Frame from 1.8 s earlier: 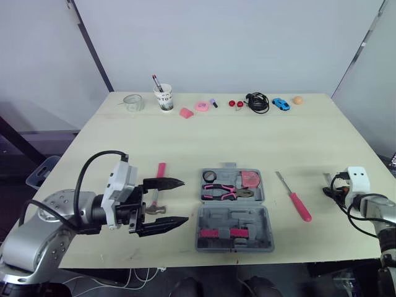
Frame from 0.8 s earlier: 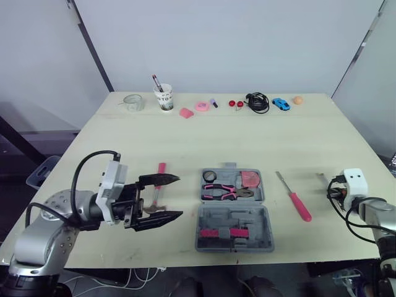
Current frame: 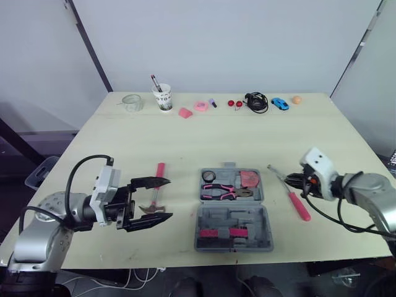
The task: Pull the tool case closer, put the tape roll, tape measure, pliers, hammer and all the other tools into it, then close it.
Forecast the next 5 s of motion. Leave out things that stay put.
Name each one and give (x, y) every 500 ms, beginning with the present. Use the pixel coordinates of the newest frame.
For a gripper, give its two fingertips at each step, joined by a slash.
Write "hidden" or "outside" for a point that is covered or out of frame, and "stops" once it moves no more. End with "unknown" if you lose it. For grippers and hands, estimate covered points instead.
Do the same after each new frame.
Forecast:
clear tester screwdriver: (288, 179) (240, 189) (227, 199) (226, 204) (226, 209) stops
left gripper: (171, 181)/(173, 214) (163, 187)/(164, 218) (160, 190)/(161, 221) (161, 192)/(162, 222) (161, 193)/(162, 223) (161, 193)/(162, 224) (162, 194)/(163, 224) (164, 195)/(165, 226) stops
right gripper: (284, 181)/(288, 176) (244, 192)/(247, 187) (232, 201)/(233, 197) (227, 206)/(228, 202) (226, 212)/(227, 207) (225, 213)/(226, 208) (223, 213)/(225, 209) (222, 210)/(224, 207) (219, 208)/(220, 205) (221, 209)/(222, 206) (222, 210)/(224, 207)

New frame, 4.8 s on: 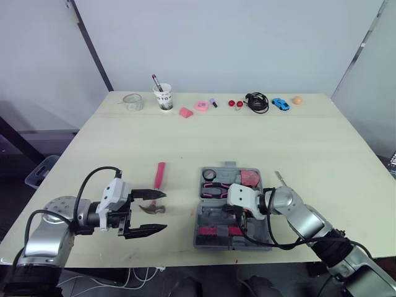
left gripper: (166, 195)/(167, 226) (167, 196)/(168, 226) (168, 196)/(169, 227) (168, 197)/(169, 227) (168, 196)/(170, 226) (165, 195)/(168, 223) (144, 204)/(153, 226) (123, 213)/(139, 229) (113, 213)/(129, 228) (119, 205)/(132, 224) (143, 186)/(155, 205)
right gripper: (222, 210)/(223, 207) (223, 210)/(224, 207) (223, 210)/(225, 207) (228, 212)/(230, 208) (228, 210)/(230, 206) (236, 205)/(241, 200) (280, 216)/(295, 209) (323, 228)/(349, 217) (337, 242)/(364, 235) (308, 226)/(330, 211) (268, 223)/(282, 196)

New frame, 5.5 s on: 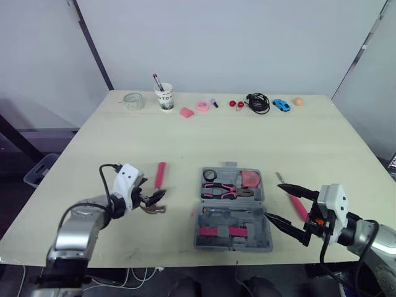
pink-handled hammer: (157, 189) (157, 189) (157, 192) (156, 198) (158, 207) stops
left gripper: (147, 179)/(166, 190) (147, 194)/(167, 195) (150, 198)/(163, 198) (150, 203)/(157, 204) (153, 211)/(158, 212) (145, 206)/(166, 207) (144, 200)/(171, 203) (144, 195)/(173, 199) (146, 199)/(173, 205) (151, 208)/(171, 212) (153, 209)/(161, 211)
right gripper: (264, 213)/(277, 185) (265, 215)/(278, 186) (266, 217)/(278, 188) (267, 224)/(276, 193) (269, 229)/(276, 195) (270, 229)/(277, 195) (268, 227)/(276, 193) (267, 225)/(274, 192) stops

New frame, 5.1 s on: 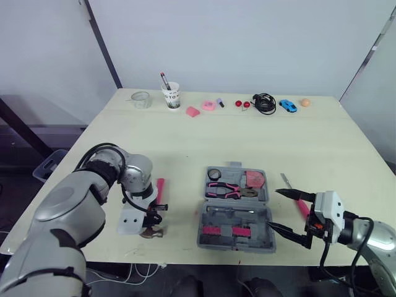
pink-handled hammer: (156, 209) (153, 191) (150, 201) (149, 209) (152, 211) (154, 212) (154, 212) (155, 212) (155, 211) (150, 209) (148, 202)
left gripper: (153, 209)/(158, 210) (155, 199)/(160, 197) (155, 191)/(160, 191) (155, 184)/(161, 187) (158, 187)/(167, 190) (159, 190)/(170, 192) (157, 192)/(169, 194) (156, 193)/(168, 195) (156, 193)/(165, 194) (155, 190)/(162, 192) (164, 185)/(169, 189)

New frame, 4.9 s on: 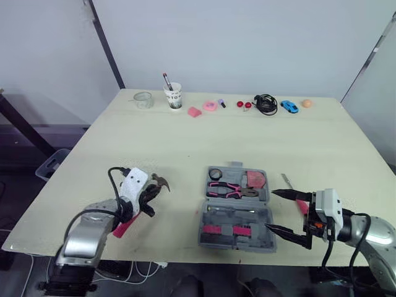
pink-handled hammer: (140, 205) (178, 193) (209, 200) (233, 210) (236, 215) (238, 217) (239, 220) stops
left gripper: (155, 186)/(160, 189) (201, 184)/(204, 189) (235, 202)/(236, 207) (256, 212)/(256, 217) (259, 219)/(257, 224) (261, 221)/(260, 226) (257, 211)/(257, 218) (247, 196)/(248, 200) (242, 209)/(241, 213) (216, 205)/(219, 211) (190, 201)/(196, 208)
right gripper: (265, 225)/(271, 192) (271, 225)/(279, 193) (279, 228)/(289, 198) (283, 228)/(293, 198) (284, 233)/(296, 203) (285, 233)/(296, 204) (283, 231)/(296, 202) (283, 229)/(295, 199) (283, 227)/(295, 197) (295, 227)/(309, 203) (307, 227)/(324, 208)

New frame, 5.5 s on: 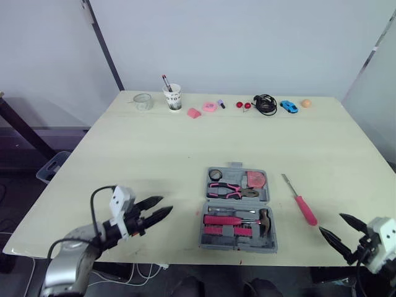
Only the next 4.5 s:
pink-handled screwdriver: (296, 199) (296, 199) (296, 199) (296, 199) (296, 199) (298, 199) (293, 210) (288, 217) stops
left gripper: (163, 197)/(173, 206) (167, 191)/(177, 205) (171, 184)/(180, 203) (179, 174)/(187, 198) (202, 173)/(204, 202) (205, 174)/(207, 206) (208, 177)/(209, 211) (209, 181)/(210, 215) (208, 182)/(209, 217) (208, 183)/(209, 218)
right gripper: (319, 226)/(339, 213) (311, 217)/(331, 205) (302, 207)/(323, 196) (296, 202)/(317, 191) (288, 202)/(309, 196) (293, 200)/(304, 197) (288, 210)/(298, 207) (281, 211)/(299, 207) (289, 202)/(310, 194) (294, 201)/(312, 187)

